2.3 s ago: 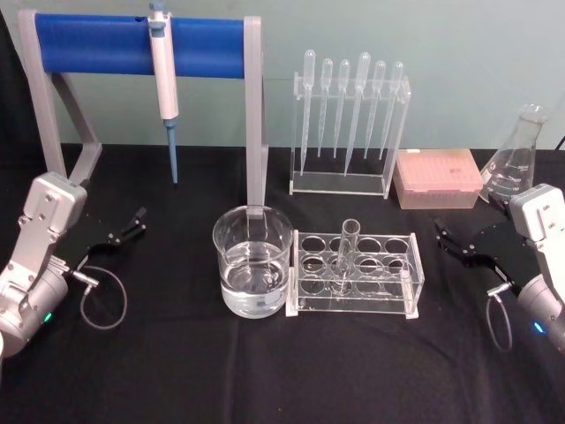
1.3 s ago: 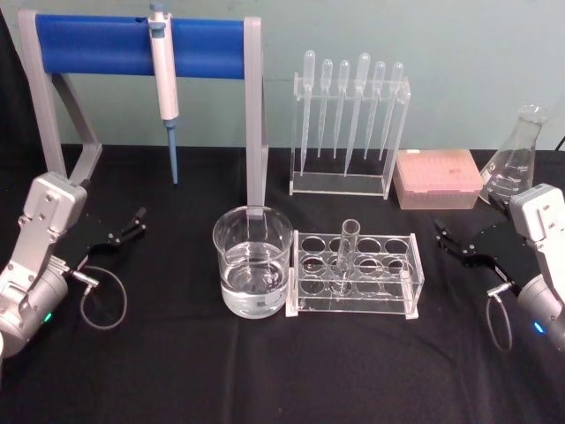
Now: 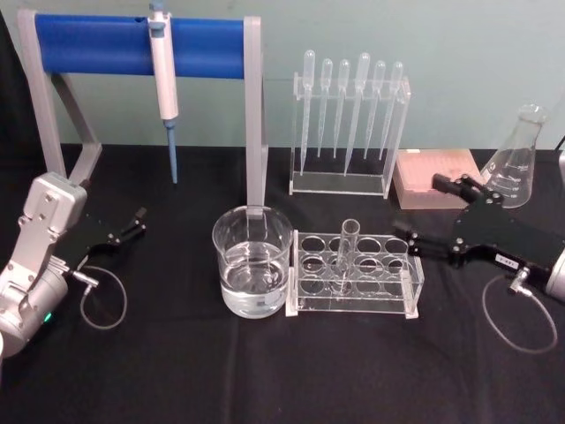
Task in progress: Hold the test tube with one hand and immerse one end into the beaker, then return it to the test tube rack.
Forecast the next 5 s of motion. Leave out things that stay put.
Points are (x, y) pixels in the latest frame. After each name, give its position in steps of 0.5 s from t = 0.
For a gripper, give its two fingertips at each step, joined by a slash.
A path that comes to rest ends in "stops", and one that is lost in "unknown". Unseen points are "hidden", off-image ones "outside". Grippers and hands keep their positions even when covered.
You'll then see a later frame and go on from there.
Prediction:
glass test tube: (345, 258) (345, 258) (345, 258) (345, 258) (345, 258) (346, 256) (347, 252) (353, 233) (355, 208) (364, 193) (372, 186)
robot's right gripper: (399, 230)/(436, 185) (372, 275)/(395, 223) (346, 278)/(363, 224) (330, 267)/(347, 216) (327, 267)/(344, 216) (330, 255)/(340, 226) (335, 246)/(339, 234) (342, 226)/(347, 213) (343, 194)/(347, 181) (348, 180)/(351, 167) (359, 172)/(363, 159)

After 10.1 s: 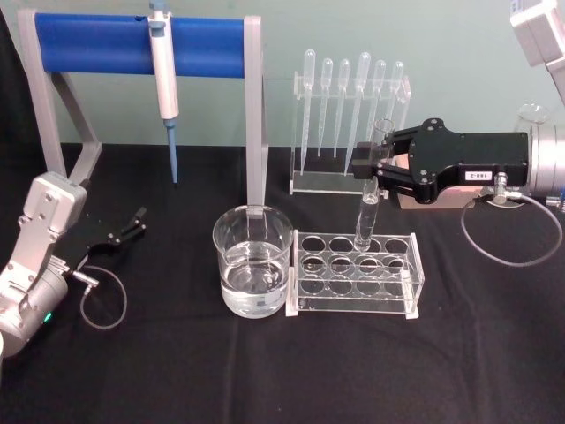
glass test tube: (373, 185) (373, 185) (373, 185) (373, 185) (373, 185) (373, 185) (373, 185) (373, 185) (370, 182) (323, 156) (282, 152)
robot's right gripper: (358, 172)/(362, 159) (358, 172)/(362, 159) (358, 172)/(362, 159) (358, 172)/(362, 159) (358, 172)/(362, 159) (358, 172)/(362, 159) (358, 172)/(362, 159) (358, 172)/(362, 159) (358, 172)/(361, 159) (311, 135)/(314, 122) (255, 135)/(258, 122)

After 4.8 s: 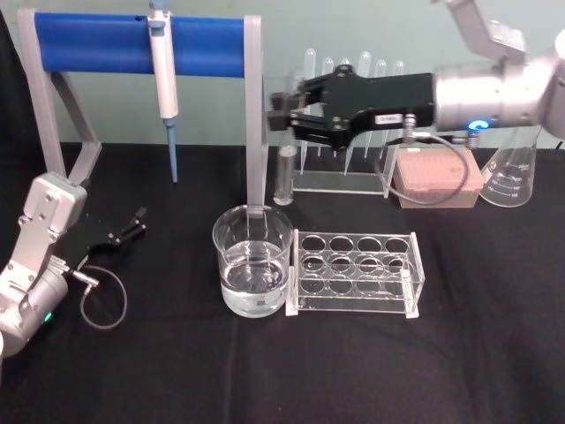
glass test tube: (289, 138) (273, 172) (258, 207) (257, 231) (258, 238) stops
robot's right gripper: (273, 124)/(276, 111) (247, 157)/(249, 144) (242, 195)/(244, 183) (241, 224)/(244, 212) (243, 230)/(246, 218) stops

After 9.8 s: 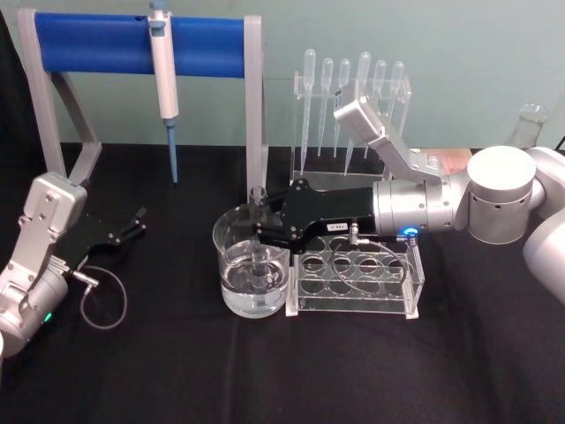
glass test tube: (259, 239) (259, 239) (259, 239) (259, 239) (259, 239) (259, 239) (257, 215) (256, 184) (284, 144) (343, 188) (358, 201)
robot's right gripper: (243, 231)/(245, 219) (243, 231)/(245, 219) (243, 231)/(245, 219) (243, 231)/(245, 219) (243, 231)/(245, 219) (243, 231)/(245, 219) (244, 222)/(246, 210) (239, 176)/(242, 162) (265, 136)/(269, 119) (325, 178)/(330, 162) (345, 191)/(350, 177)

